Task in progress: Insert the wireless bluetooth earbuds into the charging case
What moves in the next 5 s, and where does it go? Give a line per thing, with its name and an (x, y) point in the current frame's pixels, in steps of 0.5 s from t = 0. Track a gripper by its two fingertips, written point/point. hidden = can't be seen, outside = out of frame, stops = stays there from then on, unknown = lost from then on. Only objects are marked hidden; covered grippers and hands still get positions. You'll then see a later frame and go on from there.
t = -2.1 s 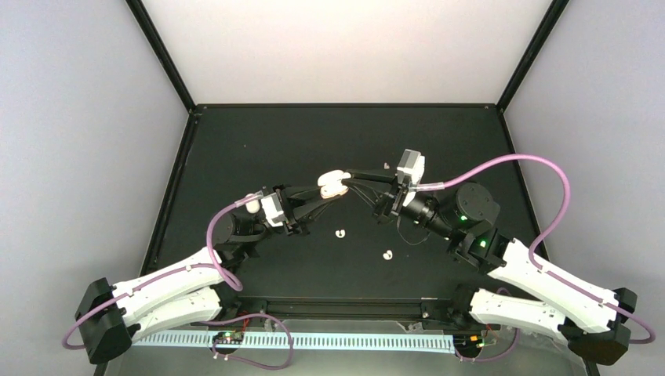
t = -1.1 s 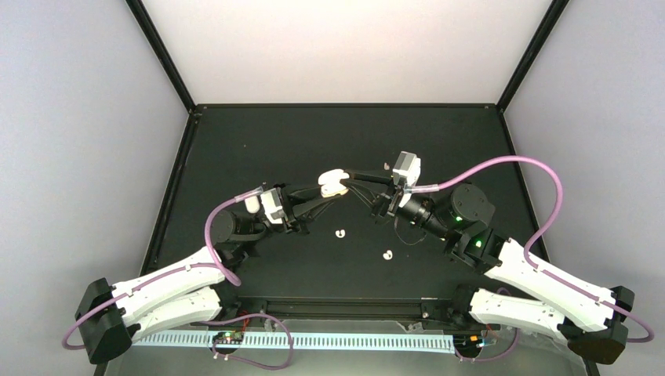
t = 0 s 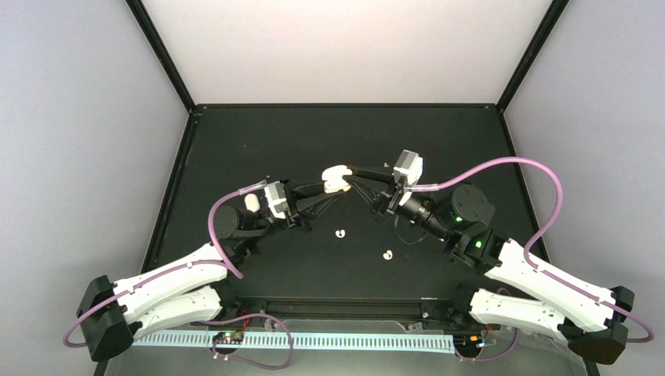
pinkish-white open charging case: (337, 179) (336, 178) (337, 177) (337, 175) (337, 175) (338, 175) (338, 175) (337, 174) (328, 175) (301, 185) (283, 193)
pinkish-white earbud: (346, 172) (351, 174) (350, 173) (347, 169) (349, 169) (350, 169) (355, 183) (351, 248) (342, 301) (341, 302) hidden
left gripper: (338, 183)/(345, 190) (338, 182)/(345, 189) (339, 181)/(346, 189) (339, 180)/(346, 188) (339, 179)/(346, 186) (339, 179)/(346, 186) (339, 179)/(346, 186) (339, 178)/(346, 185) (330, 179)/(336, 186) (303, 189)/(310, 196) (285, 197)/(292, 204)
right gripper: (343, 177)/(347, 167) (343, 179)/(349, 169) (341, 177)/(349, 167) (339, 173)/(346, 164) (341, 173)/(348, 164) (342, 172)/(348, 162) (343, 171)/(349, 160) (343, 171)/(355, 156) (364, 170)/(386, 152) (360, 232)/(376, 225) (349, 280)/(362, 280)

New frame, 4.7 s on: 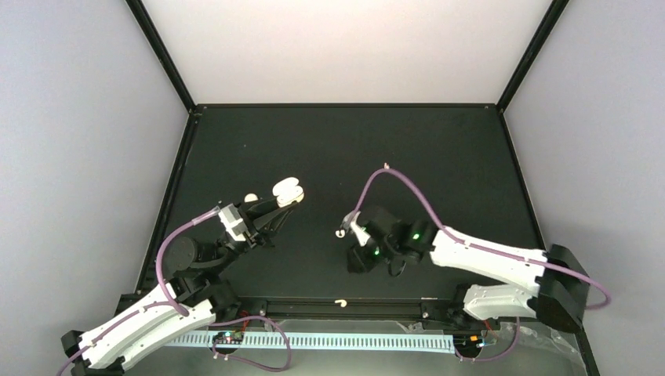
pinkish-white open charging case: (288, 191) (279, 195) stops
pinkish-white earbud: (341, 302) hidden hidden (349, 301) (350, 300) hidden hidden hidden (344, 241) stops
left gripper: (290, 195)/(297, 201) (281, 199)/(288, 206) stops
right gripper: (351, 270)/(362, 270) (347, 289)/(363, 288) (342, 308)/(365, 306) (343, 303)/(363, 303) (346, 290)/(368, 292) (348, 305)/(371, 303) (347, 307)/(357, 303) (344, 276)/(361, 278) (351, 238)/(369, 247) (369, 189)/(380, 203) (377, 159)/(384, 171)

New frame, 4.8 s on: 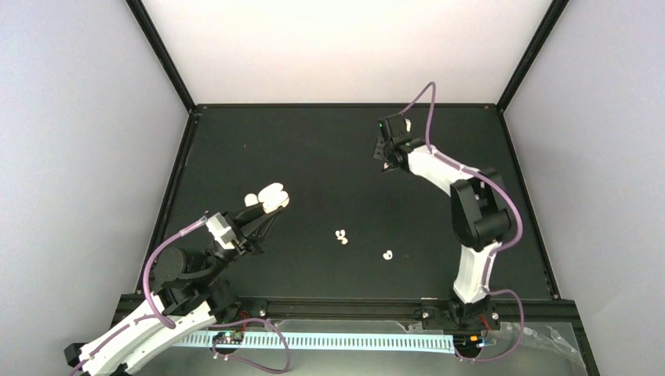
pinkish-white earbud: (387, 166) (387, 166) (382, 179) (374, 200) (366, 221) (364, 221) (361, 221) (359, 220) stops
right gripper: (376, 159)/(383, 172) (380, 160)/(386, 169) (376, 174)/(383, 181) (367, 199)/(376, 204) (359, 223)/(369, 227) (360, 224)/(372, 231) (361, 225)/(376, 234) (363, 223)/(379, 234) (359, 214)/(375, 223) (350, 206)/(366, 215) (345, 203)/(358, 212)

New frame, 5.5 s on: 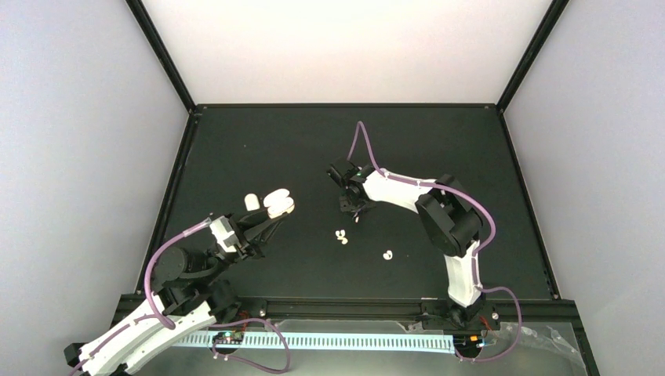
pinkish-white open charging case: (279, 203) (279, 203) (280, 202) (282, 201) (306, 191) (322, 186) (315, 194) stops
pinkish-white earbud: (356, 216) (356, 216) (356, 198) (356, 180) (355, 181) (343, 191) (317, 206) (311, 207) (310, 199) stops
left gripper: (281, 207)/(288, 213) (281, 207)/(288, 213) (282, 206)/(290, 212) (284, 205)/(292, 211) (308, 195)/(315, 202) (324, 190)/(331, 198) (316, 198)/(322, 206) stops
right gripper: (347, 211)/(356, 216) (349, 212)/(355, 216) (352, 197)/(355, 195) (355, 182)/(354, 174) (352, 185)/(353, 174) (340, 196)/(343, 185) (314, 211)/(318, 201) (311, 211)/(313, 200) (307, 203)/(310, 194) stops

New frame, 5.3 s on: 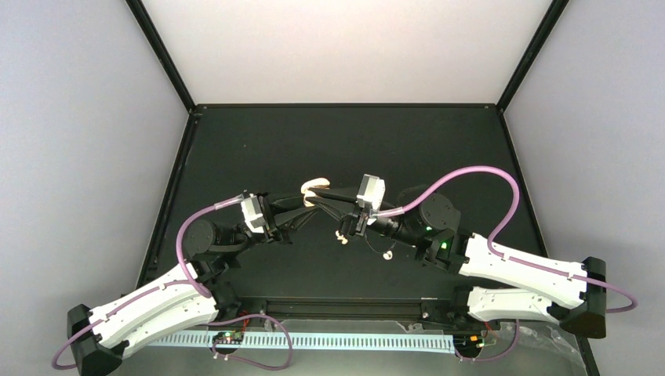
right gripper: (306, 198)/(310, 189) (306, 199)/(310, 189) (306, 199)/(310, 189) (307, 200)/(311, 188) (309, 202)/(314, 186) (313, 204)/(325, 181) (324, 204)/(346, 169) (319, 200)/(349, 160) (317, 199)/(347, 161) (318, 196)/(350, 159) (320, 191)/(354, 157)

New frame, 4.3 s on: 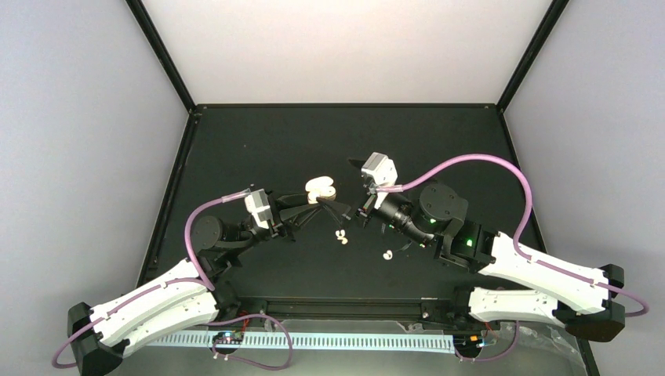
pinkish-white open charging case: (320, 190) (319, 190) (316, 193) (317, 201) (317, 203) stops
pinkish-white earbud: (316, 195) (315, 195) (312, 198) (313, 206) (313, 208) stops
left gripper: (321, 194)/(327, 203) (320, 194)/(326, 204) (317, 197)/(324, 206) (317, 205)/(324, 213) (317, 207)/(324, 215) stops

